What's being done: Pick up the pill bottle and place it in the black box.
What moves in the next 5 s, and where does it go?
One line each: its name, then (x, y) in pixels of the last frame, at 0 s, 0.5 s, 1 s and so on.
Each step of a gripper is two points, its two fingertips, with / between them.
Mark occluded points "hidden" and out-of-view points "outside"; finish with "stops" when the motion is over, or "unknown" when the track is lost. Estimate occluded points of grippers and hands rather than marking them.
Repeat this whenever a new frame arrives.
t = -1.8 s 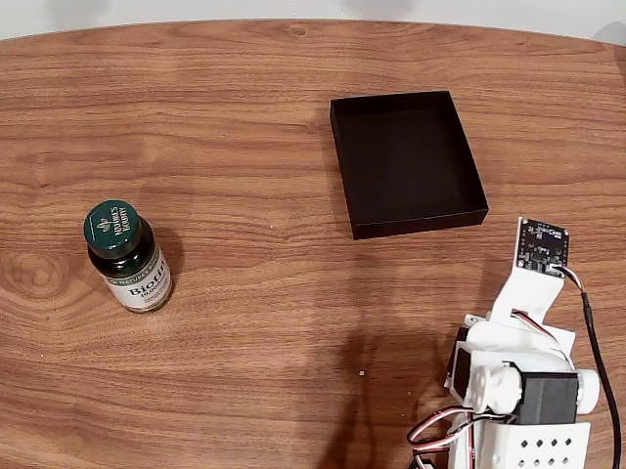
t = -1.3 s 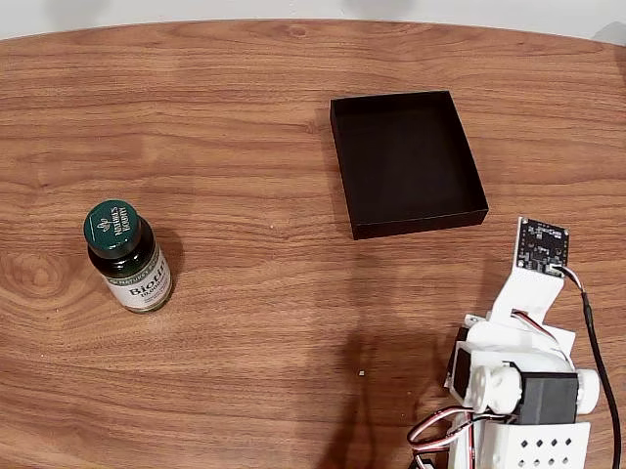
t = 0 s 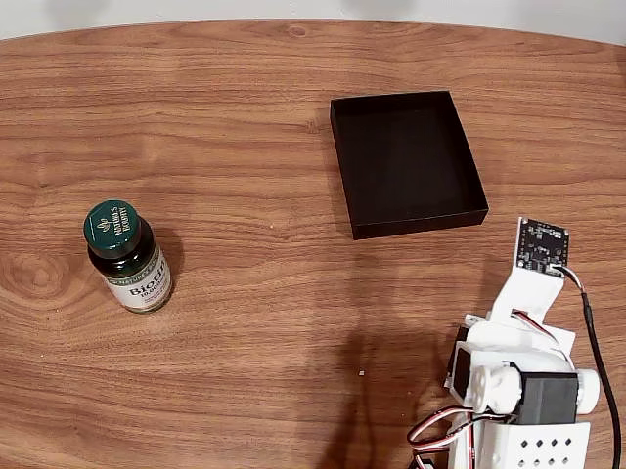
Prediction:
green-capped pill bottle: (129, 258) (129, 258) (129, 258) (129, 258) (129, 258) (129, 258) (129, 258) (129, 258) (129, 258) (129, 258) (125, 241)
gripper: (515, 232)/(515, 232) (513, 232)/(513, 233) (520, 176)/(498, 212) (423, 131)/(387, 176) (367, 135)/(321, 174) (243, 172)/(226, 215) (223, 143)/(207, 184) (203, 137)/(195, 171) (166, 172)/(161, 203) (160, 170)/(150, 203) (152, 165)/(143, 194)

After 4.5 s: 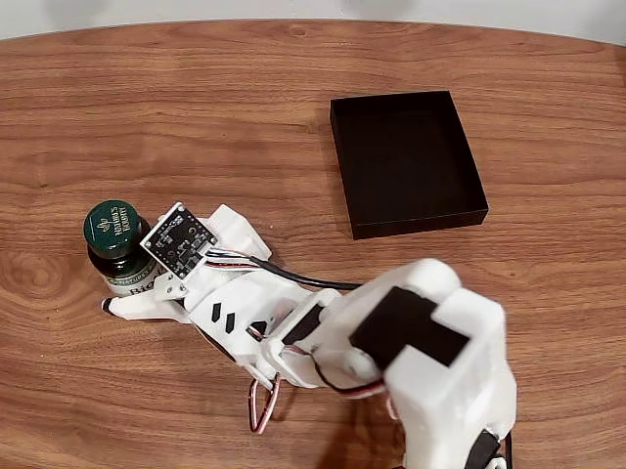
green-capped pill bottle: (129, 258) (125, 241) (167, 198) (208, 154) (262, 112) (364, 73) (411, 76) (412, 92) (404, 108) (399, 112) (393, 113)
gripper: (160, 170)/(150, 203) (152, 165)/(143, 194) (149, 161)/(145, 180) (186, 128)/(178, 148) (321, 48)/(311, 67) (418, 19)/(409, 35) (461, 33)/(451, 49) (467, 56)/(457, 72) (454, 65)/(442, 80) (452, 76)/(431, 105) (452, 55)/(429, 87)

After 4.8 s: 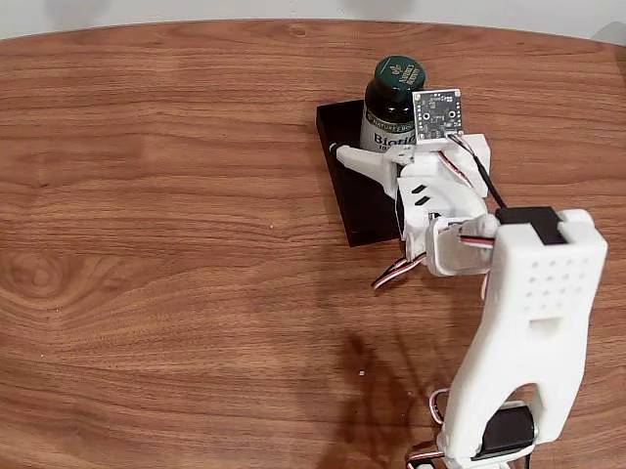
gripper: (454, 67)/(431, 98) (463, 42)/(438, 75) (508, 40)/(478, 75) (518, 124)/(490, 170) (542, 205)/(513, 258) (560, 244)/(553, 256) (559, 245)/(558, 249) stops

